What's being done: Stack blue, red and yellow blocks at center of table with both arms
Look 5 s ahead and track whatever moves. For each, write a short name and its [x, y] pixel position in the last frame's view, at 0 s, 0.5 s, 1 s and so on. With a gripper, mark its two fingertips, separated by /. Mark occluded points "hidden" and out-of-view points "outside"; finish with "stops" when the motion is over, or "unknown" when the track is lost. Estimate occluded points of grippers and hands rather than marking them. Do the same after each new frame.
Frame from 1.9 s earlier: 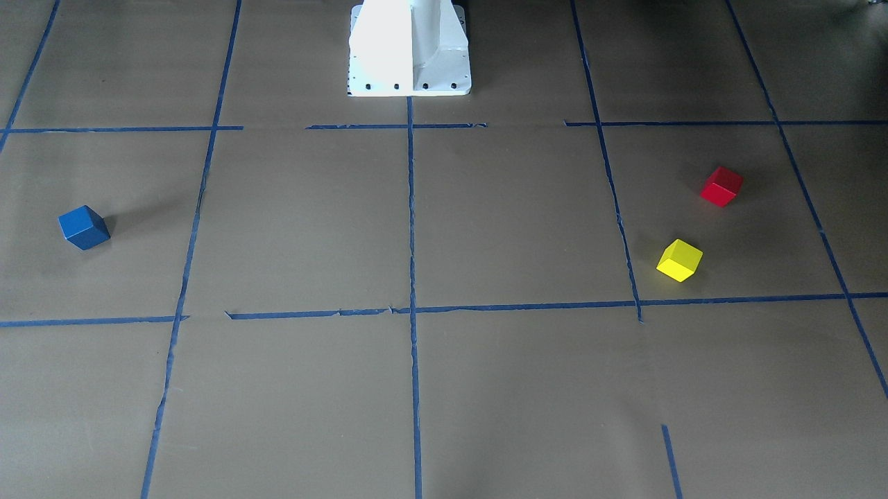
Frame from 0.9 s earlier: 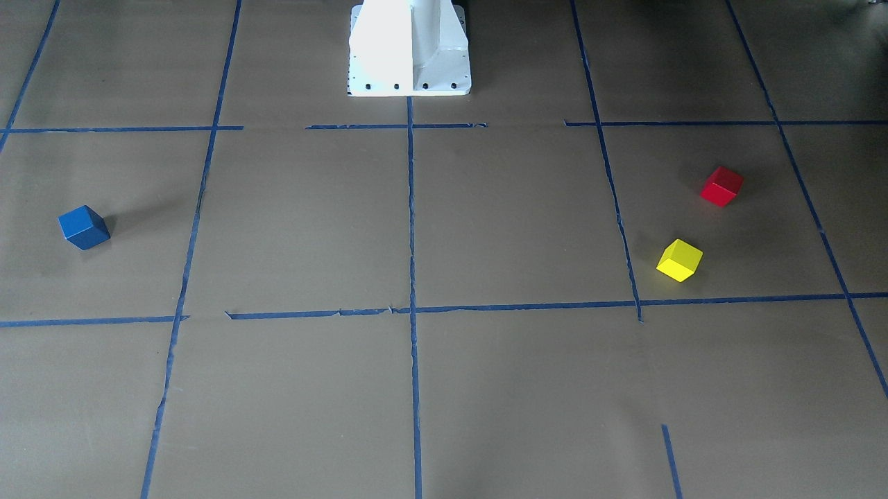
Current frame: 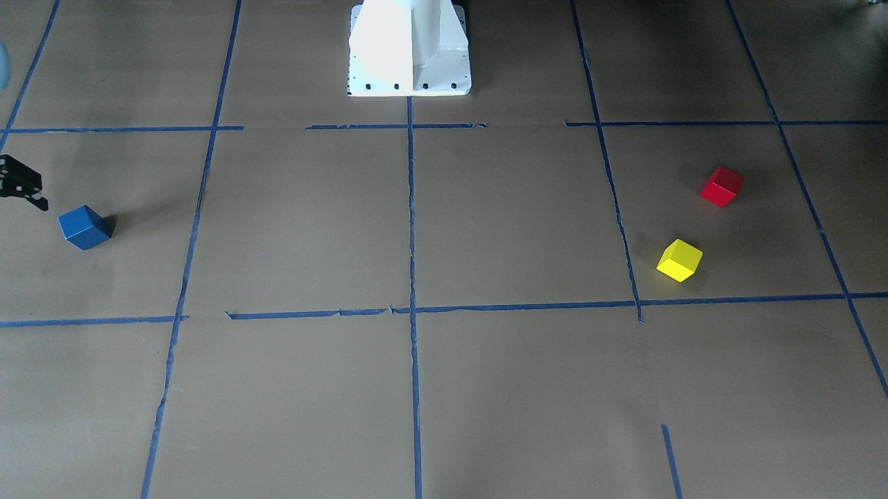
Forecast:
blue block: [85, 227] [85, 227] [85, 227] [85, 227] [172, 219] [267, 209] [348, 214] [397, 218] [408, 219] stops
robot's right gripper: [46, 209]/outside [87, 209]/[33, 230] [103, 213]/[52, 235] [102, 220]/[55, 240] [132, 229]/[100, 242] [272, 208]/[240, 213] [382, 212]/[353, 211] [417, 221]/[389, 219] [426, 221]/[398, 220] [428, 220]/[400, 220] [437, 217]/[393, 218]

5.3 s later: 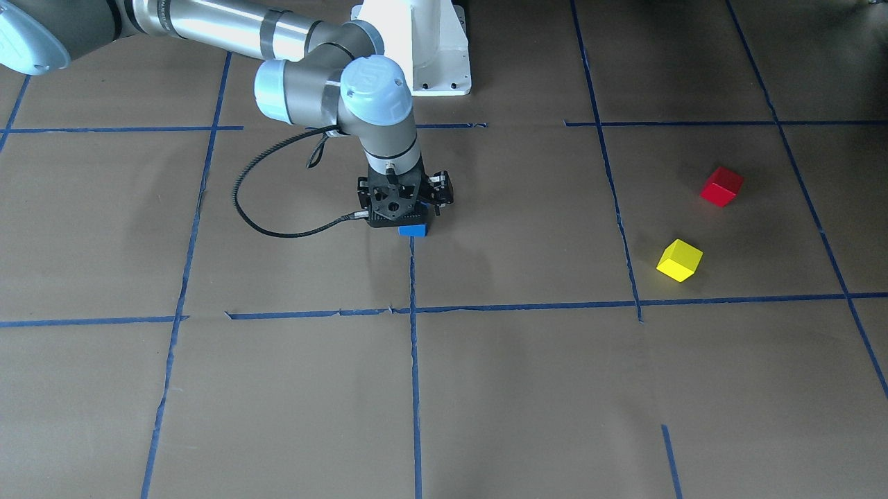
red block: [721, 186] [721, 186] [721, 186] [721, 186] [721, 186] [721, 186] [721, 186] [719, 185] [702, 183] [692, 182] hidden
robot's left gripper: outside [872, 178]/[820, 160] [812, 182]/[764, 161] [772, 182]/[726, 165] [762, 184]/[718, 167] [749, 188]/[707, 171] [743, 195]/[702, 177] [733, 196]/[705, 184] [719, 195]/[693, 186] [666, 183]/[637, 178] [532, 162]/[501, 159]
robot's right gripper: [437, 213]/[388, 217] [388, 202]/[336, 206] [357, 191]/[304, 196] [350, 193]/[297, 198] [343, 194]/[291, 198] [344, 193]/[291, 197] [347, 192]/[295, 196] [347, 191]/[296, 196] [344, 188]/[292, 193] [286, 180]/[231, 188] [200, 187]/[143, 197]

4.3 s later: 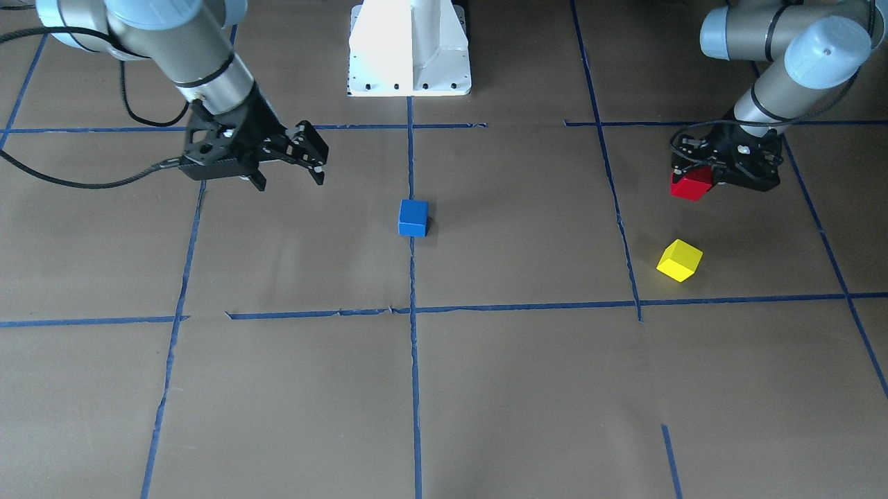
red block: [692, 182] hidden hidden hidden hidden hidden hidden hidden hidden hidden [411, 202]
robot's left gripper: [702, 189]/[674, 182] [590, 168]/[559, 164] [473, 178]/[442, 176] [438, 199]/[408, 197] [431, 211]/[401, 208] [427, 208]/[398, 205] [426, 209]/[397, 205] [425, 210]/[396, 206] [425, 209]/[396, 206] [429, 210]/[390, 204] [445, 201]/[393, 192]
robot's right gripper: [320, 182]/[266, 188] [238, 184]/[182, 193] [169, 189]/[111, 199] [164, 190]/[106, 200] [166, 193]/[108, 203] stops

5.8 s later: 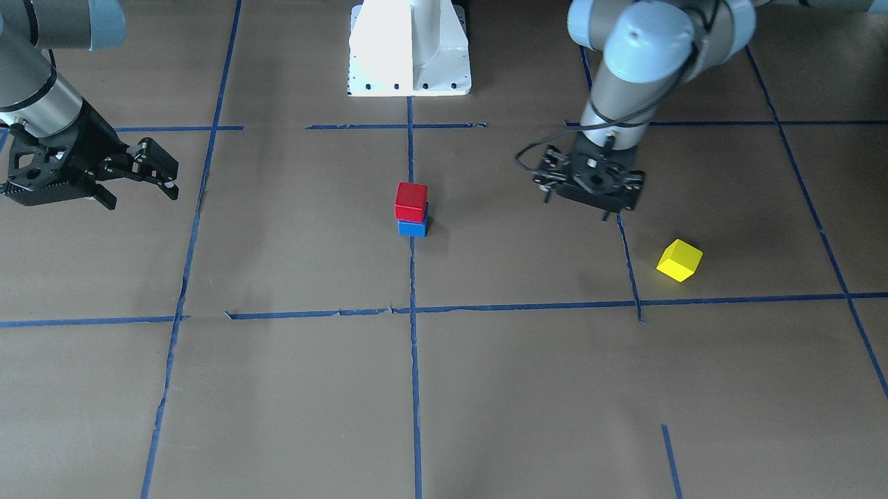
yellow block: [680, 259] [680, 259] [680, 259] [680, 259] [680, 259] [680, 259] [674, 258] [663, 256] [618, 246] [534, 225] [449, 205]
robot's left gripper: [605, 218]/[552, 202] [684, 237]/[632, 218] [702, 252]/[652, 234] [714, 259]/[663, 241] [712, 273]/[664, 254] [705, 276]/[658, 256] [702, 276]/[659, 258] [689, 272]/[662, 260] [626, 268]/[598, 258] [503, 239]/[472, 233] [449, 214]/[416, 211]
robot's right gripper: [173, 196]/[116, 206] [180, 195]/[123, 205] [191, 195]/[135, 204] [198, 196]/[142, 206] [200, 195]/[143, 205] stops

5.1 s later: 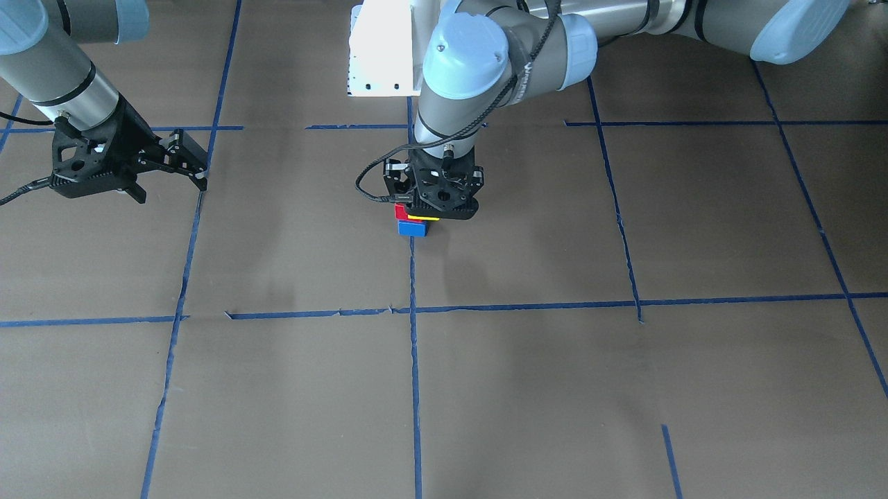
yellow block: [426, 200] [418, 194] [414, 190] stops
robot's left gripper: [442, 211]/[410, 208] [432, 204]/[401, 203] [428, 199]/[397, 198] [426, 195]/[396, 194] [423, 195]/[393, 194] [422, 194]/[391, 192] [423, 195]/[392, 193] [424, 195]/[393, 194] [426, 196]/[393, 195] [435, 186]/[384, 183] [477, 156]/[422, 148]
robot's right gripper: [202, 188]/[146, 200] [203, 188]/[146, 199] [202, 188]/[146, 199] [202, 188]/[145, 200] [201, 190]/[145, 201] [201, 190]/[145, 201] [202, 190]/[145, 201] [202, 190]/[145, 201] [202, 189]/[145, 201] [202, 189]/[146, 201] [182, 198]/[123, 209]

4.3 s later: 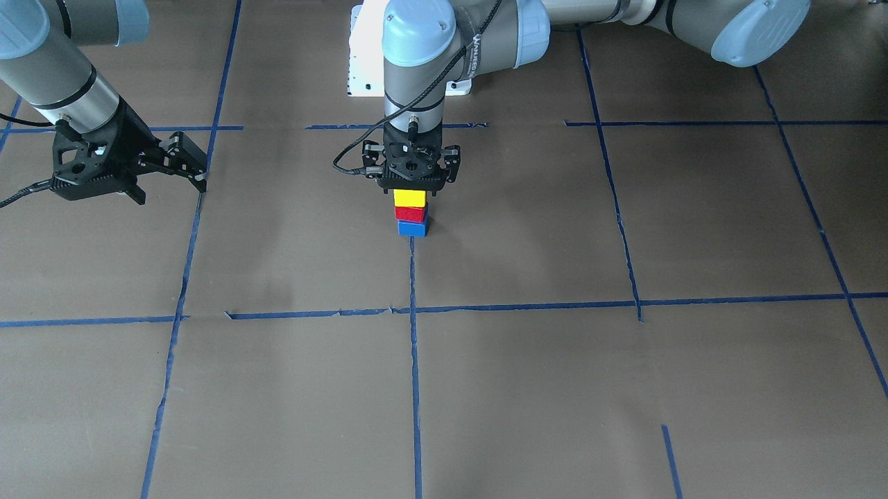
robot's left gripper: [431, 194]/[387, 192] [450, 167]/[395, 161] [529, 155]/[472, 144] [684, 174]/[625, 160] [850, 168]/[786, 153] outside outside outside outside stops
robot's right gripper: [202, 189]/[146, 201] [198, 191]/[141, 202] [148, 212]/[87, 224] [45, 236]/outside outside outside outside outside outside outside outside

